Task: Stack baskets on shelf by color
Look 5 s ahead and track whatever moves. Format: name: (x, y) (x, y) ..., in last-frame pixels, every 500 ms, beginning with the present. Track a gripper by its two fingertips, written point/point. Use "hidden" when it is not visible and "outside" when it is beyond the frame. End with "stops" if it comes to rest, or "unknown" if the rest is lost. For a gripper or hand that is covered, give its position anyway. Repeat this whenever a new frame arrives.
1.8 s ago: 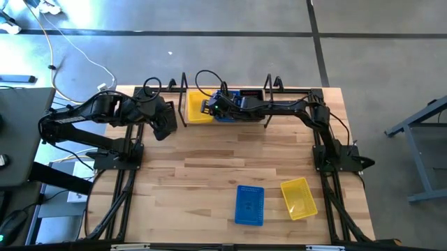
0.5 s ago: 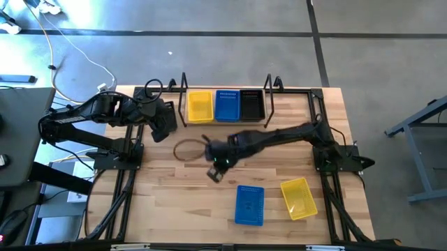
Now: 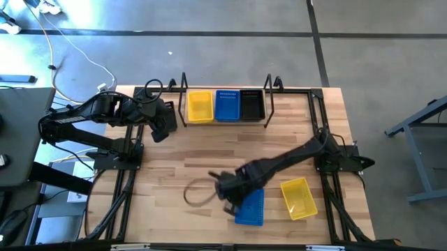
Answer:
blue plastic basket: (249, 205) (249, 205) (249, 204) (247, 201) (235, 183) (222, 155) (226, 125) (228, 101) stops
robot's left gripper: (169, 110)/(172, 118) (169, 110)/(172, 118) (169, 110)/(172, 118) (169, 110)/(172, 118) (170, 113)/(173, 121) (170, 120)/(172, 128) (163, 127)/(166, 134) (162, 131)/(165, 138) (165, 131)/(168, 138) (168, 132)/(170, 139) (168, 133)/(170, 141)
robot's right gripper: (232, 199)/(235, 193) (245, 221)/(246, 214) (247, 229)/(247, 221) (247, 222)/(247, 221) (232, 201)/(232, 200) (219, 167)/(219, 167) (223, 126)/(223, 126) (231, 111)/(231, 111) (230, 113)/(230, 113) (230, 113)/(230, 110) (231, 113)/(232, 109)

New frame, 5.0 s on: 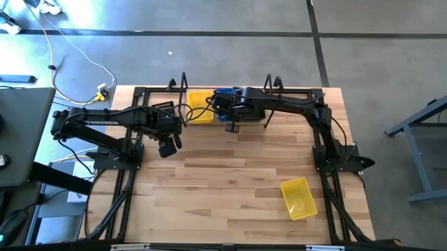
robot's left gripper: (168, 133)/(170, 141) (168, 134)/(171, 141) (168, 134)/(171, 141) (174, 132)/(177, 139) (172, 135)/(175, 142) (169, 131)/(173, 138) (160, 124)/(161, 132) (161, 127)/(161, 134) (158, 128)/(158, 135) (159, 129)/(159, 135) (160, 130)/(160, 130)
robot's right gripper: (231, 113)/(232, 109) (229, 110)/(230, 106) (227, 113)/(228, 109) (226, 108)/(228, 104) (226, 104)/(228, 100) stops

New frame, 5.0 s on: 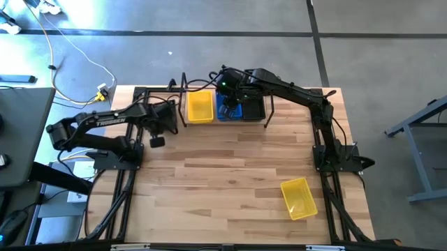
black plastic basket: (164, 115) (158, 93) (163, 91) (171, 93) (183, 109) (192, 123) (195, 123) (197, 123) (201, 122) (214, 113) (227, 104)
robot's left gripper: (160, 130)/(160, 130) (158, 113)/(158, 113) (152, 97)/(152, 97) (161, 110)/(161, 110) (172, 127)/(172, 127) (178, 138)/(178, 138) (182, 135)/(182, 135) (184, 135)/(184, 135) (185, 136)/(184, 139) (190, 135)/(188, 144) (190, 130)/(189, 139)
robot's right gripper: (225, 103)/(227, 99) (222, 110)/(225, 106) (218, 119)/(221, 116) (212, 125)/(216, 123) (211, 124)/(217, 123) (205, 124)/(211, 124) (209, 122)/(215, 123) (208, 121)/(214, 123) (211, 120)/(212, 120) (218, 112)/(218, 112) (227, 100)/(227, 100)

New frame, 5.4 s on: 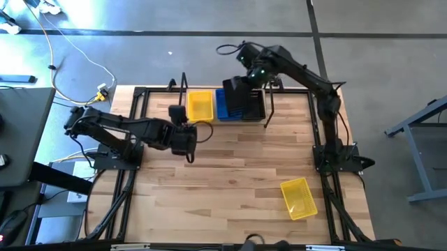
black plastic basket: (237, 97) (243, 99) (248, 102) (252, 104) stops
robot's left gripper: (188, 120)/(189, 129) (185, 112)/(187, 121) (185, 111)/(186, 120) (185, 111)/(186, 120) (185, 111)/(186, 120) (185, 111)/(186, 120) (179, 114)/(181, 124) (175, 117)/(176, 127) stops
robot's right gripper: (245, 90)/(245, 90) (259, 88)/(259, 88) (259, 98)/(259, 98) (259, 100)/(259, 100) (257, 96)/(261, 96) (256, 94)/(259, 93) (245, 113)/(248, 111) (252, 137)/(256, 134) (269, 158)/(273, 155) (287, 171)/(291, 169) (301, 183)/(305, 181)

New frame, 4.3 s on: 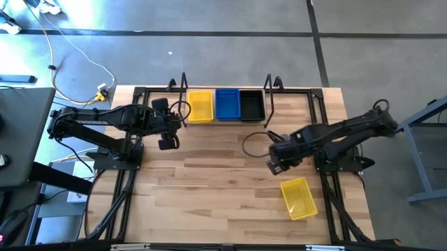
yellow plastic basket: (298, 199) (298, 199) (298, 199) (298, 199) (287, 191) (263, 174) (248, 159) (233, 145) (225, 140) (223, 141) (218, 135)
robot's left gripper: (175, 117)/(177, 127) (175, 117)/(177, 127) (175, 117)/(177, 127) (175, 118)/(177, 128) (182, 125)/(184, 134) (194, 131)/(195, 141) (203, 139)/(203, 149) (211, 150)/(208, 159) (213, 147)/(211, 156) (211, 153)/(210, 155) (210, 154)/(210, 154)
robot's right gripper: (280, 167)/(284, 165) (297, 178)/(301, 176) (306, 187)/(310, 186) (305, 192)/(310, 191) (300, 190)/(300, 190) (274, 171)/(274, 171) (257, 150)/(257, 150) (244, 144)/(244, 144) (234, 140)/(234, 140) (232, 140)/(233, 141) (236, 133)/(239, 134)

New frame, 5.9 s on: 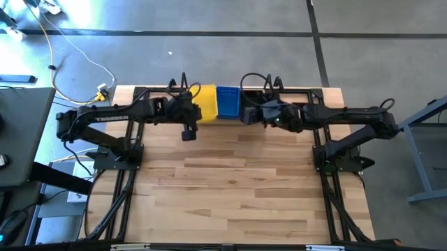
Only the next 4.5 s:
robot's left gripper: (202, 118)/(202, 118) (198, 114)/(198, 114) (196, 114)/(196, 114) (195, 113)/(195, 114) (196, 110)/(196, 115) (194, 118)/(194, 123) (189, 127)/(189, 132) (179, 140)/(179, 146) (175, 142)/(175, 147) (176, 143)/(176, 148)
robot's right gripper: (245, 108)/(249, 108) (245, 106)/(249, 106) (245, 107)/(249, 106) (245, 107)/(249, 106) (245, 107)/(249, 106) (245, 107)/(248, 107) (243, 112)/(246, 112) (243, 110)/(246, 109) (272, 97)/(274, 95) (280, 117)/(282, 114)

